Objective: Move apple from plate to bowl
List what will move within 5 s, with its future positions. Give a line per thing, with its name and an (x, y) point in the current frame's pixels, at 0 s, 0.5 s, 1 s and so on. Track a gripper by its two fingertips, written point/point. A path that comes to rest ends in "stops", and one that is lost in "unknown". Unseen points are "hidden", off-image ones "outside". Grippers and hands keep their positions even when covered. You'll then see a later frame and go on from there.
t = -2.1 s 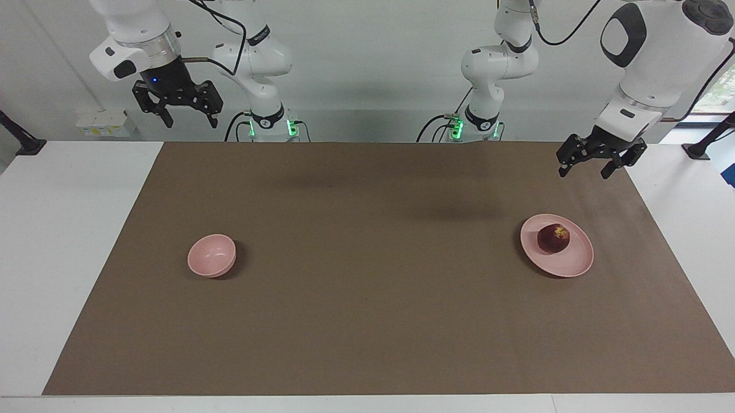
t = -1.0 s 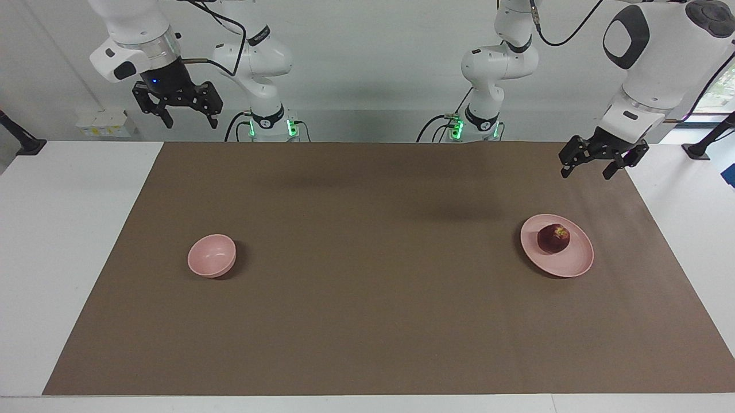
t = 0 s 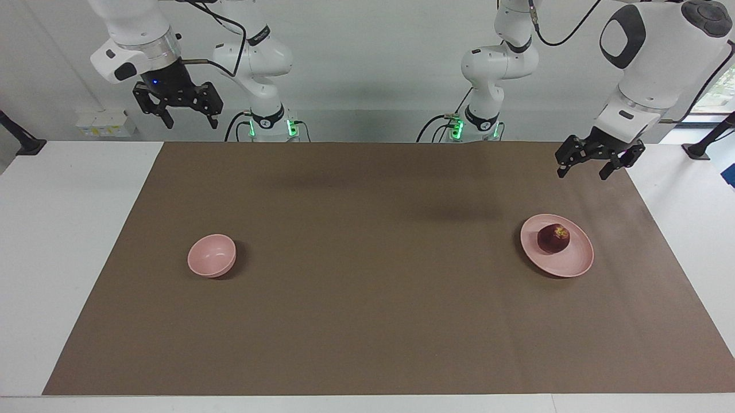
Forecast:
red apple: (554, 237) (554, 237) (554, 237) (554, 237) (554, 237) (554, 237) (555, 240) (558, 244) (556, 242) (534, 221) (501, 205)
robot's left gripper: (562, 175)/(602, 176) (570, 182)/(610, 183) (579, 212)/(616, 214) (554, 237)/(588, 240) (542, 239)/(574, 244) (538, 243)/(570, 248) (540, 247)/(565, 252) (544, 251)/(570, 256) (540, 247)/(568, 255) (520, 223)/(550, 234) (489, 206)/(515, 217)
robot's right gripper: (173, 125)/(214, 126) (173, 125)/(214, 126) (173, 125)/(214, 126) (173, 126)/(214, 126) (173, 126)/(214, 126) (173, 126)/(214, 126) (173, 126)/(214, 126) (172, 125)/(213, 126) (172, 124)/(213, 122) (199, 147)/(236, 139) (238, 157)/(268, 142)

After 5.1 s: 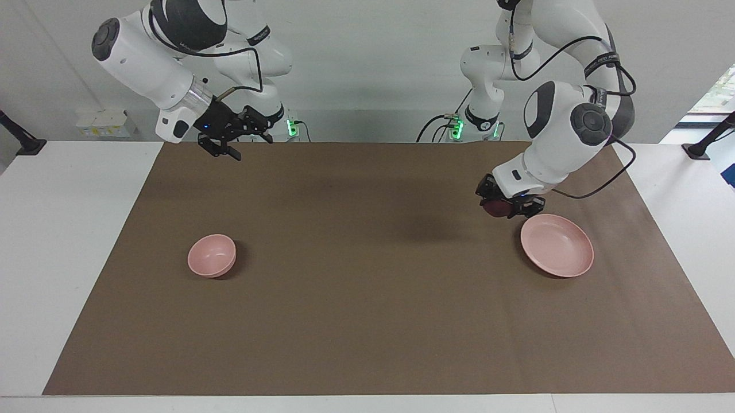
red apple: (497, 203) (433, 179) (379, 153) (345, 136) (315, 126) (291, 107) (282, 98) (279, 98) (277, 97) (275, 102) (258, 124)
robot's left gripper: (480, 204)/(506, 215) (413, 180)/(434, 190) (365, 160)/(383, 162) (333, 149)/(346, 139) (302, 140)/(309, 121) (278, 120)/(285, 100) (269, 113)/(275, 92) (265, 110)/(270, 89) (264, 111)/(269, 90) (264, 112)/(268, 91) (273, 122)/(275, 95)
robot's right gripper: (242, 157)/(271, 142) (269, 145)/(291, 125) (281, 129)/(295, 103) (279, 115)/(287, 85) (277, 115)/(285, 85) (275, 118)/(284, 89) (275, 118)/(283, 90) (268, 114)/(277, 86) (269, 112)/(279, 85) (271, 110)/(279, 87) (255, 127)/(269, 111)

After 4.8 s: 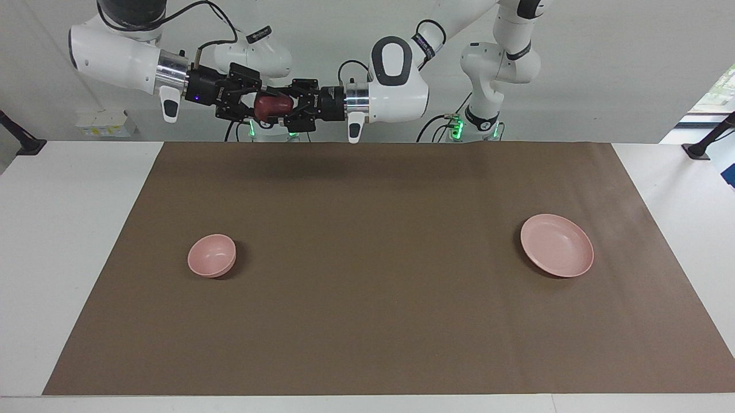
red apple: (272, 107) (243, 143) (215, 173) (197, 206) (186, 228) (196, 240) (204, 250) (208, 254) stops
robot's left gripper: (266, 117)/(270, 92) (286, 136)/(286, 111) (306, 150)/(313, 131) (343, 163)/(360, 150) (390, 179)/(415, 171) (433, 194)/(465, 193) (469, 203)/(506, 205) (517, 210)/(554, 208) (518, 210)/(555, 208) (541, 213)/(578, 210) (555, 198)/(595, 198)
robot's right gripper: (267, 116)/(277, 95) (234, 146)/(252, 133) (202, 172)/(228, 167) (180, 206)/(211, 203) (167, 228)/(200, 225) (179, 241)/(210, 238) (188, 252)/(218, 248) (193, 253)/(222, 249) (195, 254)/(224, 250) (191, 254)/(226, 249) (188, 248)/(225, 245)

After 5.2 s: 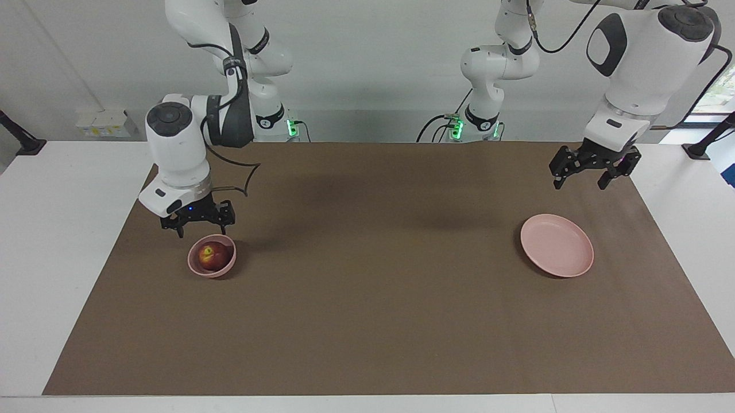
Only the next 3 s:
robot's left gripper: (559, 186)/(600, 186) (566, 163)/(608, 163) stops
robot's right gripper: (183, 235)/(222, 232) (178, 198)/(219, 196) (160, 147)/(203, 147) (152, 113)/(197, 113) (157, 113)/(201, 113) (163, 117)/(205, 118) (166, 123)/(208, 123)

